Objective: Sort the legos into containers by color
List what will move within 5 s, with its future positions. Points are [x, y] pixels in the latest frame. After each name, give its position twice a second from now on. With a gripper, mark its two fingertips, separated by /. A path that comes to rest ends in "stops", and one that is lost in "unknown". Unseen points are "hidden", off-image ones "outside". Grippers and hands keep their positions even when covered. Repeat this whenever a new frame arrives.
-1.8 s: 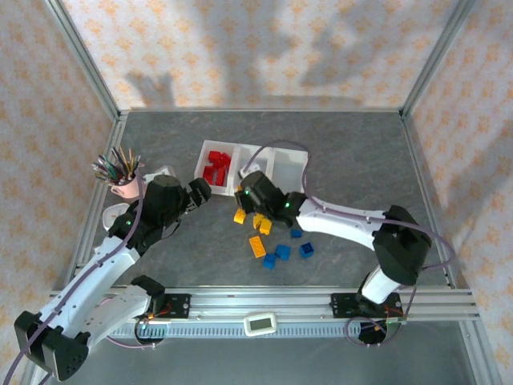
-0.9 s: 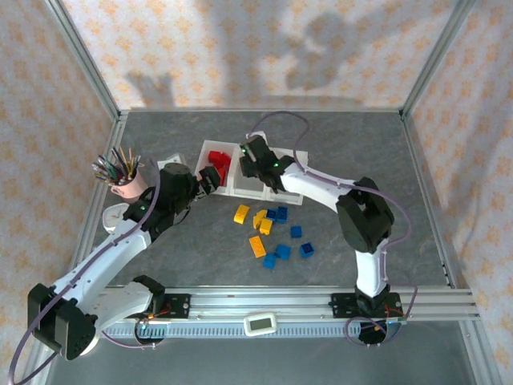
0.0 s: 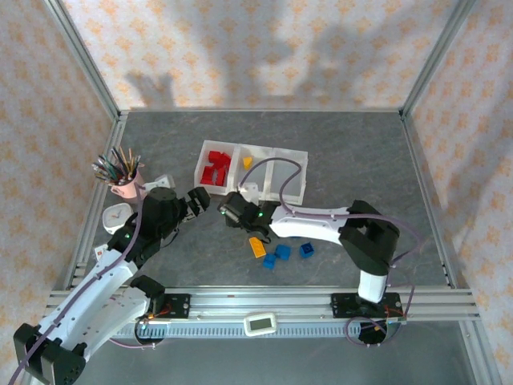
robot's left gripper: [178, 204]/[203, 192] [174, 208]/[198, 195] [170, 209]/[194, 195] [166, 211]/[190, 197] [167, 207]/[191, 193] [179, 199]/[204, 187] [183, 193]/[208, 181] [182, 194]/[206, 182] [188, 212]/[212, 202] [195, 215]/[219, 207] [197, 215]/[221, 207]
robot's right gripper: [234, 212]/[254, 211] [231, 212]/[250, 212] [232, 209]/[249, 211] [237, 210]/[247, 211] [237, 200]/[245, 200] [250, 161]/[258, 162] [245, 155]/[258, 156] [244, 170]/[261, 171] [258, 215]/[278, 216] [261, 222]/[281, 226] [264, 226]/[279, 228]

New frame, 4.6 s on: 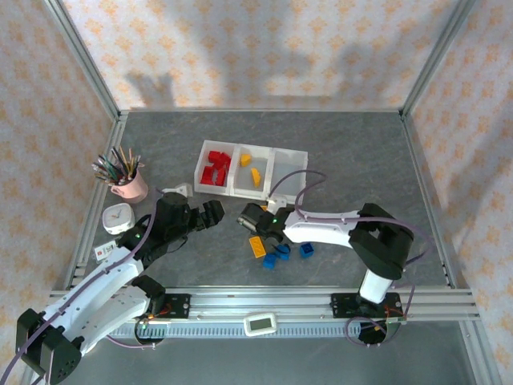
long yellow lego brick: [257, 246] [257, 246] [257, 246] [257, 246] [257, 246] [257, 246] [257, 246] [257, 246] [258, 251] [258, 252] [252, 234]
robot's left gripper: [196, 215]/[219, 207] [197, 215]/[221, 207] [197, 215]/[221, 207] [195, 200]/[219, 190] [187, 189]/[212, 177] [187, 189]/[212, 178] [188, 199]/[212, 190] [186, 210]/[210, 200] stops
robot's right gripper: [261, 224]/[280, 227] [266, 227]/[280, 229] [269, 227]/[278, 228] [259, 196]/[268, 197] [247, 168]/[256, 168] [243, 169]/[258, 169] [251, 210]/[268, 206] [251, 241]/[267, 234] [252, 245]/[264, 239] [253, 243]/[262, 239] [246, 235]/[255, 232]

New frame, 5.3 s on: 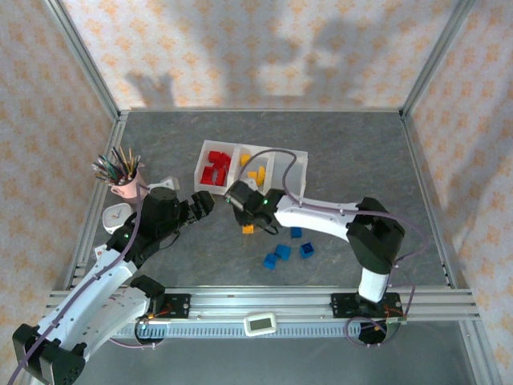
long yellow lego brick: [248, 224] [252, 184] [254, 167] [255, 167] [255, 166] [255, 166] [255, 166] [255, 166] [255, 166] [255, 166] hidden
robot's left gripper: [185, 208]/[208, 197] [190, 196]/[214, 185] [192, 192]/[215, 181] [189, 202]/[213, 192] [187, 208]/[211, 197] [187, 210]/[210, 199] [187, 210]/[210, 199] [184, 210]/[208, 199] [183, 210]/[206, 199] [183, 209]/[206, 197] [185, 199]/[209, 188]
robot's right gripper: [242, 214]/[252, 211] [246, 157]/[257, 156] [245, 157]/[261, 155] [246, 189]/[265, 187] [246, 212]/[264, 211] [248, 212]/[266, 211] [250, 212]/[270, 212] [249, 212]/[267, 214] [250, 212]/[260, 212] [250, 209]/[259, 209] [251, 170]/[259, 170]

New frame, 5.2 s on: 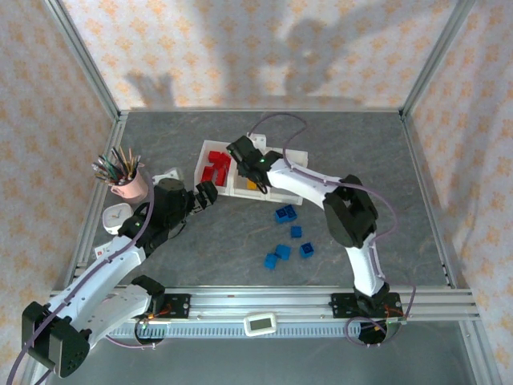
blue lego brick: [281, 216] [281, 216] hidden hidden hidden hidden hidden hidden hidden hidden [293, 172]
robot's left gripper: [187, 198]/[211, 187] [188, 194]/[212, 183] [199, 200]/[222, 191] [209, 204]/[231, 195] [207, 203]/[229, 194] [206, 203]/[228, 193] [206, 203]/[228, 193] [217, 196]/[240, 188] [222, 190]/[246, 181] [221, 188]/[244, 180] [218, 206]/[240, 197]
robot's right gripper: [248, 164]/[257, 164] [249, 162]/[267, 163] [275, 190]/[295, 189] [281, 212]/[301, 209] [273, 215]/[291, 211] [269, 214]/[281, 211] [269, 208]/[277, 206] [282, 164]/[290, 164] [280, 163]/[292, 163] [284, 160]/[302, 162] [290, 197]/[312, 198]

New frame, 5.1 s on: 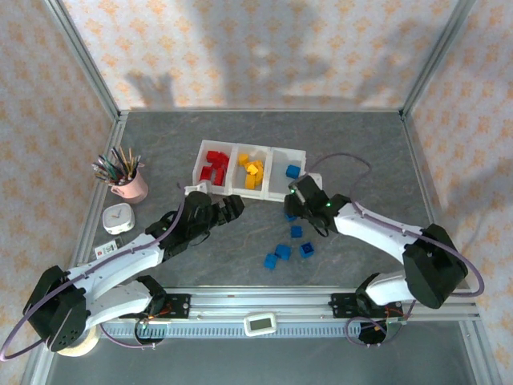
blue lego brick: [289, 213] hidden hidden hidden hidden hidden hidden [281, 169] [281, 169] [281, 169] hidden
robot's left gripper: [218, 210]/[240, 201] [217, 209]/[239, 199] [216, 209]/[238, 198] [216, 208]/[238, 198] [219, 190]/[243, 182] [219, 182]/[244, 174] [219, 181]/[243, 173] [218, 201]/[242, 194] [221, 208]/[243, 199] stops
robot's right gripper: [291, 203]/[314, 204] [285, 215]/[305, 214] [281, 216]/[294, 215] [282, 214]/[289, 213] [279, 179]/[286, 179] [276, 164]/[287, 164] [281, 167]/[298, 168] [293, 200]/[313, 201] [288, 216]/[308, 217] [288, 226]/[301, 226] [289, 220]/[296, 220]

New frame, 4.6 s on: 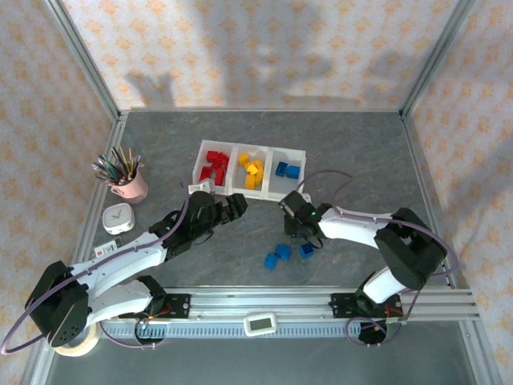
blue lego brick: [306, 250] [306, 250] [306, 250] [306, 250] [306, 250] [306, 250] hidden hidden hidden hidden [285, 185]
robot's left gripper: [221, 208]/[243, 199] [220, 206]/[242, 197] [217, 186]/[241, 178] [214, 186]/[238, 178] [221, 194]/[245, 188] [229, 213]/[252, 206] [227, 213]/[251, 206] [227, 213]/[251, 205] [228, 196]/[253, 190] [212, 183]/[236, 174] [210, 183]/[235, 174]
robot's right gripper: [290, 226]/[300, 226] [286, 208]/[292, 208] [284, 172]/[291, 173] [278, 167]/[292, 168] [298, 190]/[316, 192] [302, 233]/[322, 235] [298, 247]/[312, 248] [302, 243]/[310, 244] [290, 197]/[298, 198] [284, 163]/[292, 164] [278, 161]/[293, 162]

